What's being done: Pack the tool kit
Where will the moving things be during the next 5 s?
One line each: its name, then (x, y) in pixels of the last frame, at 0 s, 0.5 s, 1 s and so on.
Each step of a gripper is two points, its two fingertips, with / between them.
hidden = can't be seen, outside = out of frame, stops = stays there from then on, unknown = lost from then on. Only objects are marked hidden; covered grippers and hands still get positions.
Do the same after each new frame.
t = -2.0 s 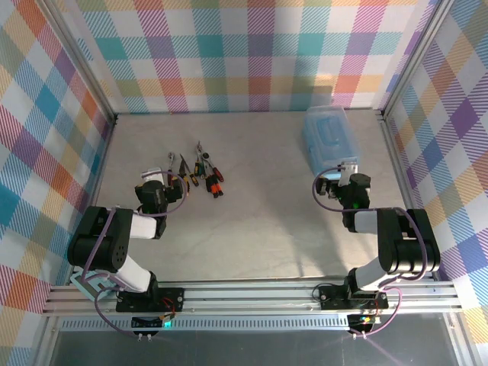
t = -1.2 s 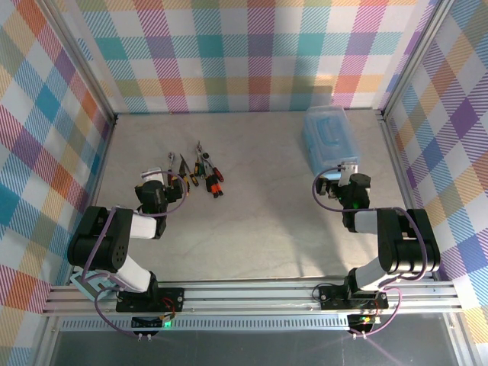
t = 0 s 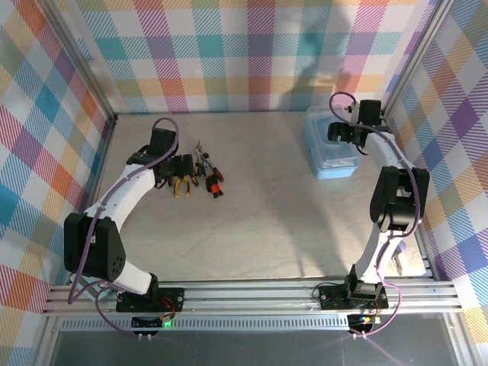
blue toolbox with clear lid: (332, 143) (325, 147) (294, 178) (264, 180) (264, 180) (262, 181) (261, 181) (261, 181) (260, 180) stops
robot's left gripper: (158, 168)/(186, 165) (164, 170)/(191, 167) (176, 171)/(202, 169) (185, 173)/(211, 173) (186, 174)/(211, 173) (186, 174)/(212, 173) (191, 174)/(216, 172) (217, 167)/(237, 163) (234, 171)/(252, 165) (243, 168)/(261, 160) (248, 166)/(265, 157)
robot's right gripper: (333, 133)/(357, 135) (325, 141)/(341, 142) (296, 173)/(313, 175) (278, 177)/(285, 184) (279, 177)/(287, 186) (283, 182)/(294, 191) (285, 175)/(303, 183) (278, 183)/(296, 186) (268, 187)/(281, 188) (267, 183)/(281, 183) (269, 174)/(283, 174)

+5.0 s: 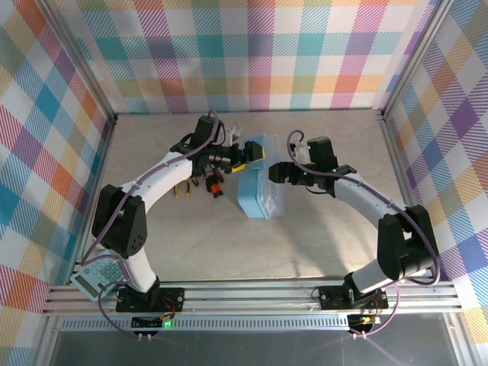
blue toolbox with clear lid: (261, 176) (263, 171) (264, 166) (263, 166) (261, 172) (258, 178) (272, 177) (278, 179) (279, 179) stops
robot's left gripper: (247, 166)/(264, 157) (251, 163)/(267, 154) (254, 158)/(268, 148) (261, 156)/(270, 146) (244, 160)/(253, 153) (234, 185)/(245, 175) (250, 184)/(262, 175) (231, 176)/(248, 169) (207, 182)/(227, 175) (229, 166)/(248, 161) (259, 160)/(274, 154)
robot's right gripper: (269, 174)/(283, 174) (270, 167)/(278, 167) (270, 161)/(277, 161) (269, 159)/(276, 159) (257, 162)/(264, 162) (246, 171)/(254, 170) (266, 165)/(291, 163) (276, 169)/(301, 167) (279, 170)/(296, 168) (289, 167)/(303, 170) (291, 168)/(302, 174)

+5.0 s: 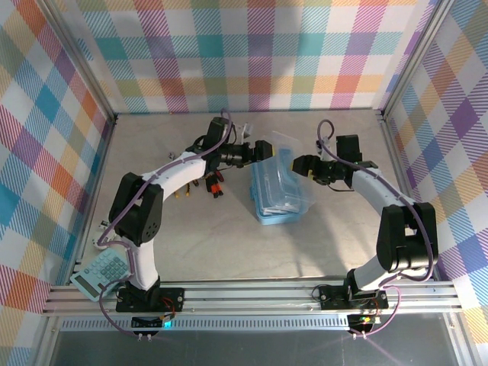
blue toolbox with clear lid: (283, 179) (283, 178) (284, 177) (286, 175) (286, 175) (286, 176) (287, 176) (287, 178) (290, 180) (294, 181) (300, 185)
robot's left gripper: (259, 160)/(275, 154) (274, 152)/(287, 144) (285, 138)/(297, 132) (288, 140)/(300, 134) (288, 141)/(300, 134) (291, 137)/(303, 130) (269, 134)/(285, 130) (224, 180)/(246, 177) (234, 188)/(255, 185) stops
robot's right gripper: (291, 168)/(302, 174) (291, 167)/(307, 174) (302, 154)/(326, 154) (291, 172)/(318, 167) (285, 175)/(312, 168) (285, 175)/(313, 167) (295, 173)/(315, 168) (299, 173)/(317, 169) (305, 172)/(323, 171) (315, 176)/(337, 177) (327, 175)/(355, 178)

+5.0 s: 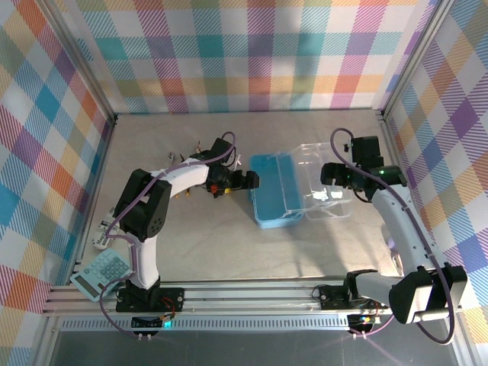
yellow-handled pliers: (181, 180) (181, 180) (181, 180) (181, 180) (181, 179) (181, 178) (182, 177) (219, 149) (230, 148) (245, 149) (267, 162)
robot's left gripper: (236, 190)/(257, 187) (182, 159)/(207, 153) (161, 178)/(181, 172) (176, 183)/(190, 181) (171, 192)/(183, 190) (175, 193)/(178, 192) (176, 189)/(176, 189) (211, 166)/(212, 165) (232, 164)/(232, 164) (227, 164)/(239, 161) (176, 167)/(200, 158)
robot's right gripper: (328, 175)/(355, 178) (284, 174)/(310, 168) (276, 178)/(301, 173) (276, 178)/(301, 173) (276, 179)/(301, 173) (275, 179)/(300, 174) (274, 176)/(298, 170) (245, 160)/(262, 156) (238, 157)/(247, 156) (245, 156)/(246, 156) (276, 169)/(276, 169)

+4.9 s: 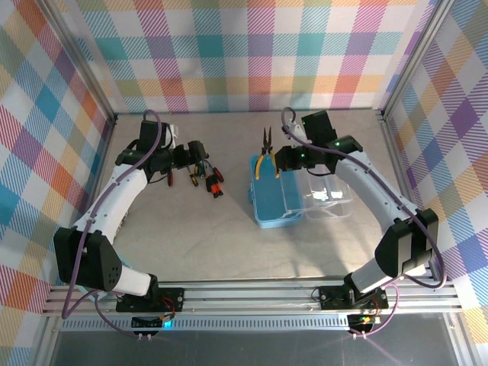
yellow-handled pliers: (267, 155) (266, 189) (267, 203) stops
ratchet wrench with red and black handle: (171, 169) hidden hidden (171, 169) (171, 169) (171, 167) (176, 163) (200, 161) (238, 163) (259, 163) (280, 164)
robot's left gripper: (179, 162)/(202, 153) (174, 178)/(198, 170) (175, 182)/(199, 175) (169, 172)/(186, 168) (163, 157)/(177, 154) (170, 157)/(171, 157) (169, 162)/(171, 162) (207, 143)/(208, 143) (231, 142)/(232, 141) (229, 140)/(233, 138) (172, 138)/(197, 128)
robot's right gripper: (275, 162)/(275, 162) (273, 185)/(273, 185) (271, 182)/(272, 182) (253, 177)/(274, 170) (252, 178)/(273, 171) (254, 181)/(274, 174) (254, 180)/(275, 174) (225, 173)/(243, 166) (219, 168)/(230, 164) (227, 163)/(229, 163) (273, 164)/(275, 164)

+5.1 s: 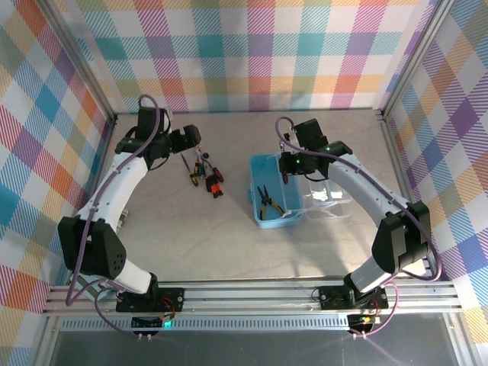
ratchet wrench with red and black handle: (284, 164) (287, 181) stops
file with black and yellow handle: (190, 172) (190, 172) (190, 172) (190, 172) (188, 170) (190, 167) (212, 142) (251, 147) (253, 148) (299, 154) (318, 163)
robot's left gripper: (171, 145)/(195, 136) (174, 172)/(198, 165) (176, 178)/(196, 173) (186, 180)/(200, 177) (187, 179)/(193, 178) (184, 181)/(186, 180) (207, 152)/(208, 151) (249, 162)/(249, 162) (250, 162)/(251, 162) (196, 155)/(219, 151) (181, 170)/(206, 166)
robot's right gripper: (281, 167)/(283, 167) (290, 177)/(290, 177) (274, 177)/(296, 172) (267, 176)/(291, 169) (267, 177)/(291, 170) (266, 177)/(291, 170) (251, 162)/(273, 157) (245, 141)/(260, 141) (250, 139)/(250, 139) (311, 139)/(311, 139) (318, 161)/(318, 161)

